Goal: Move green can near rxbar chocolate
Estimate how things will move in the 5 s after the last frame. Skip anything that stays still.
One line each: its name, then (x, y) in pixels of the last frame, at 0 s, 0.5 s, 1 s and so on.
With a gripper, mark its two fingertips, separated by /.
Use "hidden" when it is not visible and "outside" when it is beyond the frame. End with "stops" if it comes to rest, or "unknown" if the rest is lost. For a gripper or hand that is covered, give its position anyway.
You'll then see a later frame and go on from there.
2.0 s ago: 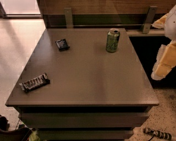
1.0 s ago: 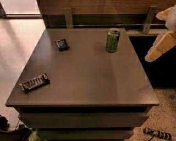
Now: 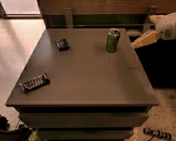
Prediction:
green soda can: (113, 40) (113, 40) (113, 40) (113, 40) (113, 40) (113, 40) (113, 40) (112, 39) (112, 38) (111, 38) (111, 35)
robot gripper with yellow fingers: (133, 45)/(151, 17) (127, 48)/(145, 24) (123, 49)/(140, 25) (119, 46)/(135, 24) (115, 43)/(131, 23) (113, 44)/(129, 26) (111, 44)/(125, 31) (110, 42)/(120, 33) (109, 40)/(115, 34) (108, 40)/(114, 34) (108, 38)/(114, 32)

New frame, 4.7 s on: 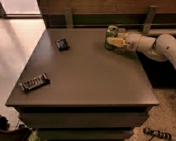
green soda can: (111, 38) (111, 34) (111, 31) (110, 33) (107, 42) (100, 50) (93, 59) (87, 64) (77, 66) (69, 69) (71, 71)
robot gripper with yellow fingers: (108, 40)/(114, 34) (108, 36)/(114, 30) (107, 34)/(114, 27) (106, 36)/(113, 29) (103, 46)/(110, 37) (96, 55)/(102, 45) (89, 63)/(94, 53) (83, 69)/(88, 58) (73, 71)/(79, 60) (65, 75)/(70, 63) (66, 78)/(72, 65)

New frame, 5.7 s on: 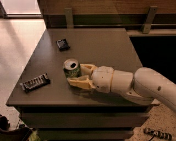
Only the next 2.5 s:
robot gripper with yellow fingers: (68, 81)/(75, 68) (67, 86)/(78, 64) (65, 92)/(81, 61) (68, 92)/(87, 55) (78, 81)/(98, 44) (89, 69)/(109, 33)

